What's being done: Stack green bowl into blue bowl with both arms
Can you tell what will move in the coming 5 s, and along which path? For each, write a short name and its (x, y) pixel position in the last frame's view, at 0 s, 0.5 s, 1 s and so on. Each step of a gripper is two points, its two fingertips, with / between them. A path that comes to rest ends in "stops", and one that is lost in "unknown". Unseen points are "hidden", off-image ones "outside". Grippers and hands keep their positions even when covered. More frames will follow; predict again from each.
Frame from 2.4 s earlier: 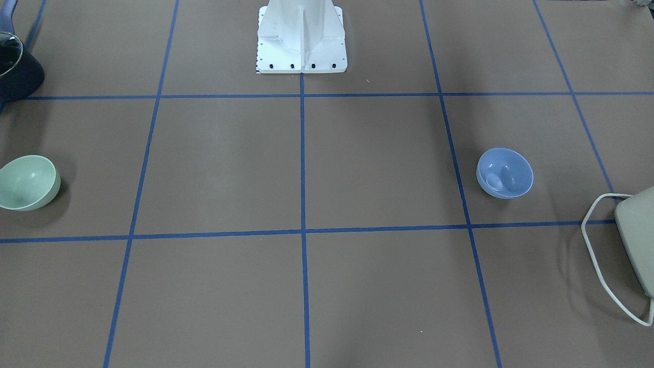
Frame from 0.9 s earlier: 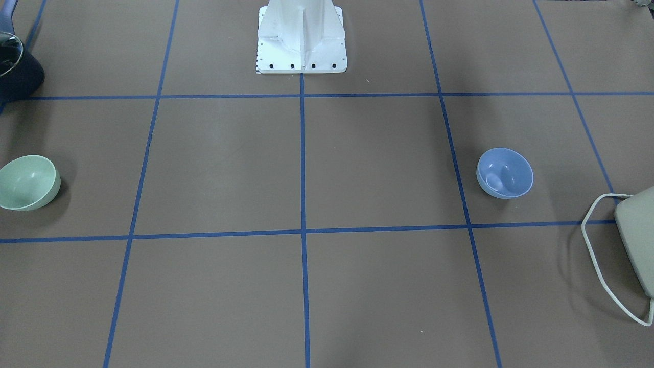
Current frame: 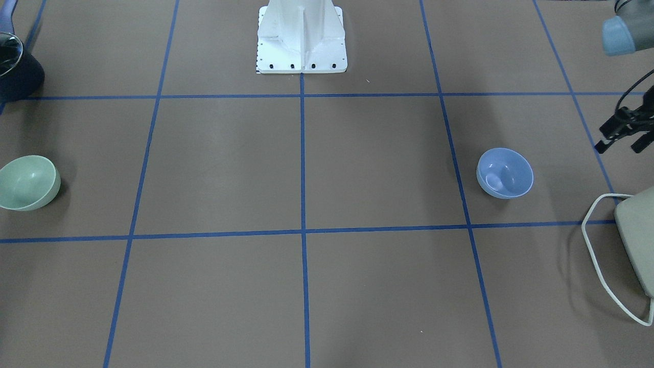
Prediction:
blue bowl: (505, 173) (505, 173) (505, 173) (502, 172) (493, 168) (444, 168) (381, 166) (317, 164) (309, 162) (304, 160) (300, 158)
robot's left gripper: (635, 151)/(600, 151) (575, 169)/(541, 169) (549, 173)/(520, 172) (533, 174)/(524, 174) (521, 170)/(520, 170) (474, 170)/(473, 170) (390, 156)/(389, 156) (346, 160)/(344, 160) (332, 156)/(331, 156) (330, 156)/(329, 156) (333, 158)/(323, 158)

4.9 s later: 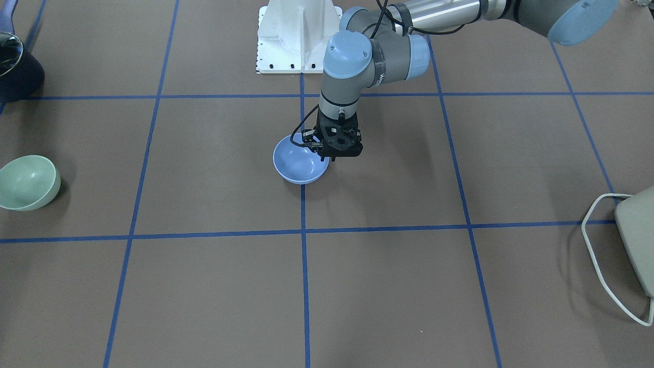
green bowl: (28, 183) (28, 183) (28, 183) (28, 183) (28, 183) (28, 183) (28, 183) (29, 184) (43, 183) (150, 175) (256, 167)
robot's left gripper: (332, 158)/(326, 158) (346, 153)/(316, 151) (442, 158)/(403, 152) (565, 163)/(522, 152) outside outside stops
robot's right gripper: outside outside outside outside outside (14, 178)/outside (21, 180)/outside (11, 182)/(9, 183) (8, 195)/(6, 195) (98, 216)/(96, 217) (228, 167)/(226, 167)

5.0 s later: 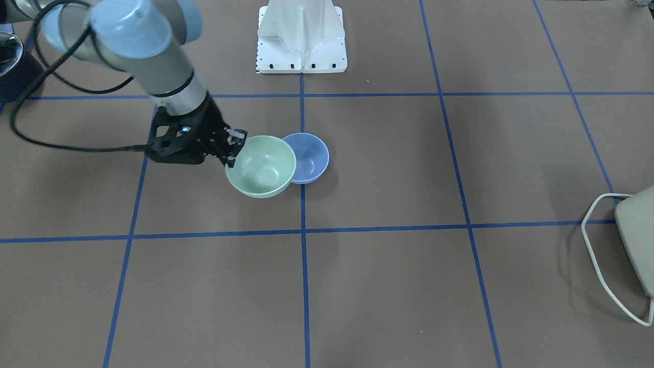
green bowl: (261, 167) (297, 148) (305, 145) (305, 149) (304, 151) stops
robot's right gripper: (231, 165)/(229, 165) (275, 140)/(273, 139) (278, 139)/(276, 138) (279, 145)/(277, 144) (276, 147)/(274, 147) (275, 147)/(274, 147) (276, 147)/(274, 147) (278, 148)/(272, 147) (282, 149)/(267, 148) (241, 167)/(201, 167) (116, 194)/(69, 198)

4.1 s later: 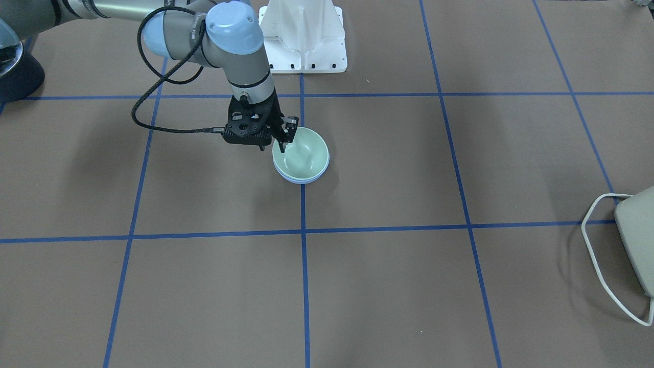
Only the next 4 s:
robot's right gripper: (281, 151)/(263, 149) (227, 172)/(185, 173) (97, 194)/(48, 199) outside outside outside stops

